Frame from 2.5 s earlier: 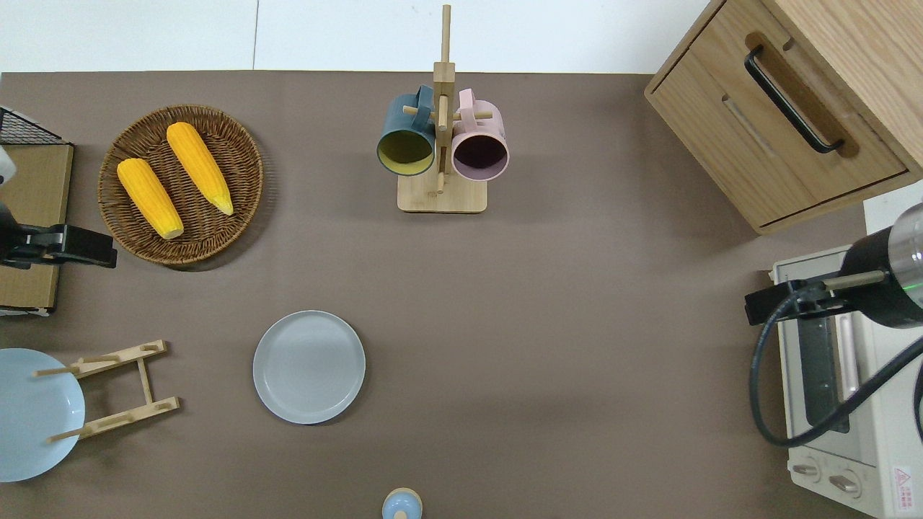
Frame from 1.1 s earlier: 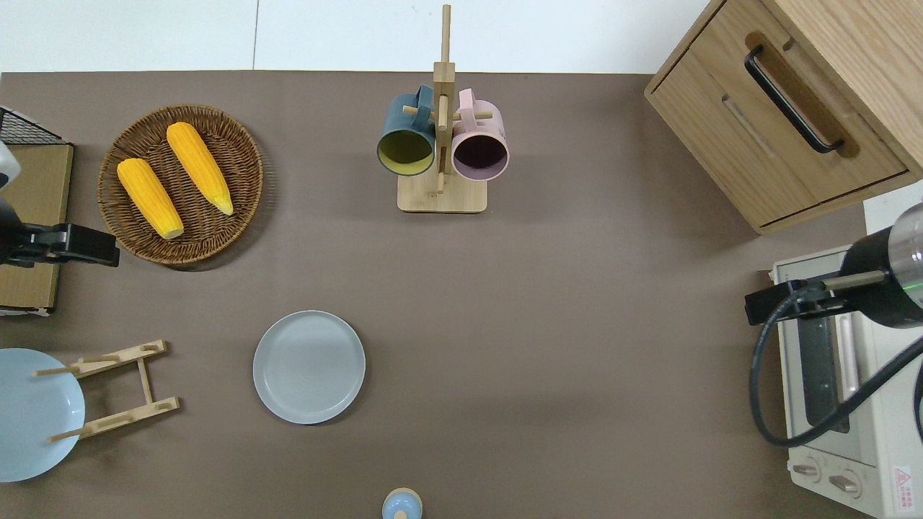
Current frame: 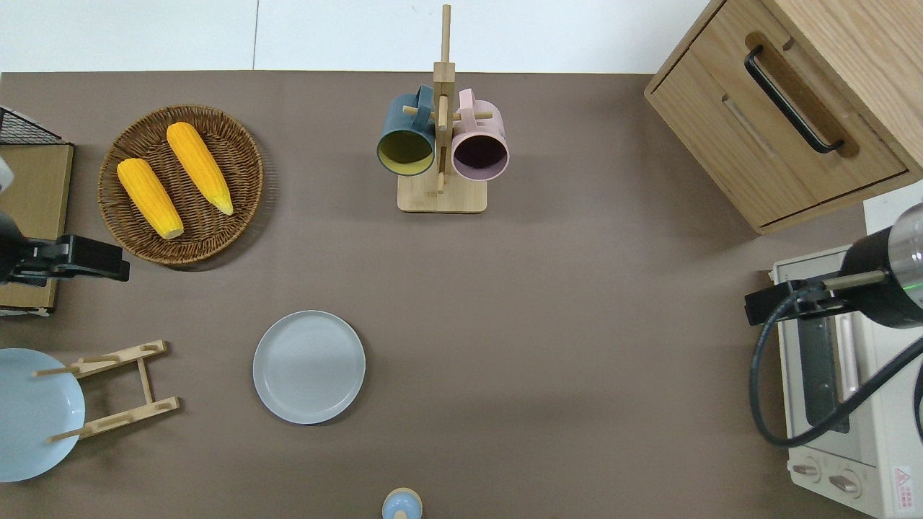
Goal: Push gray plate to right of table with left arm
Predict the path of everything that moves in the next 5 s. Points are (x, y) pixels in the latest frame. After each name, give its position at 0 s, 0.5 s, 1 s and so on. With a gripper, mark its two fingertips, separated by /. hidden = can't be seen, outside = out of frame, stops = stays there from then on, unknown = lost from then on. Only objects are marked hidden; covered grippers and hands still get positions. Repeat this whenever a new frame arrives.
gray plate: (309, 366) (309, 366) (309, 366) (309, 366) (309, 366) (309, 366) (309, 366) (309, 366) (317, 366) (331, 364) (345, 362)
robot's left gripper: (125, 273)/(47, 278) (144, 324)/(67, 326) (186, 361)/(116, 363) (236, 373)/(172, 373) (261, 378)/(205, 381) (270, 377)/(217, 381) (287, 372)/(237, 376) (283, 372)/(248, 375) (267, 373)/(264, 373) (266, 372)/(266, 372) (282, 369)/(282, 369)

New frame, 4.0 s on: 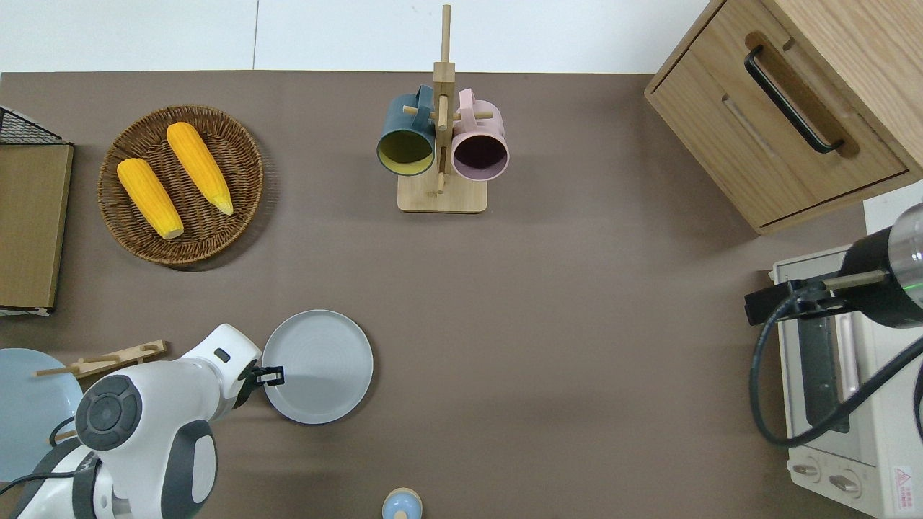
gray plate: (317, 366) (331, 364) (345, 362) (356, 361) (410, 364) (459, 367) (506, 369) (552, 368) (570, 365) stops
robot's left gripper: (267, 373)/(264, 373) (266, 372)/(266, 372) (282, 369)/(282, 369) (323, 368)/(323, 368) (380, 375)/(380, 375) (436, 382)/(436, 382) (481, 385)/(480, 385) (512, 383)/(511, 383) (517, 378)/(514, 379) (535, 365)/(499, 379) (525, 361)/(475, 375)

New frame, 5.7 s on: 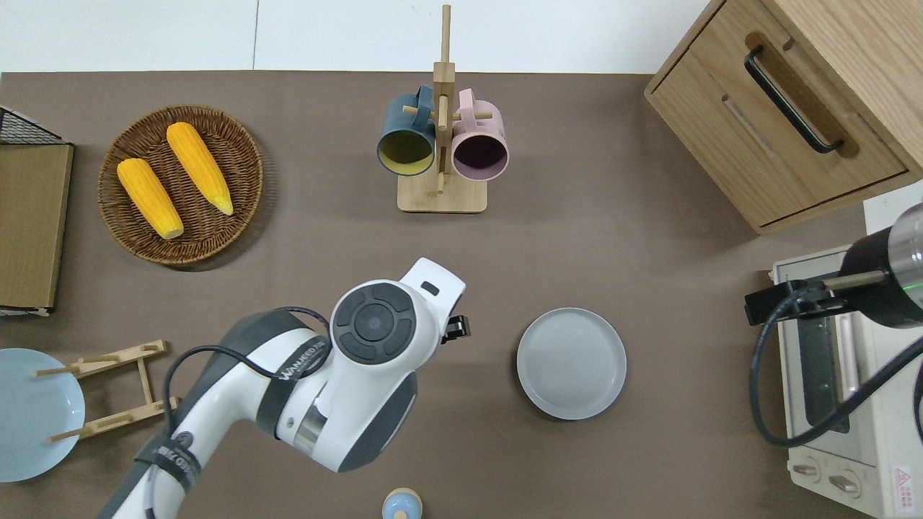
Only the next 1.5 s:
robot's left gripper: (417, 328)/(360, 339) (325, 314)/(261, 324) (224, 287)/(155, 295) (106, 281)/(27, 282)

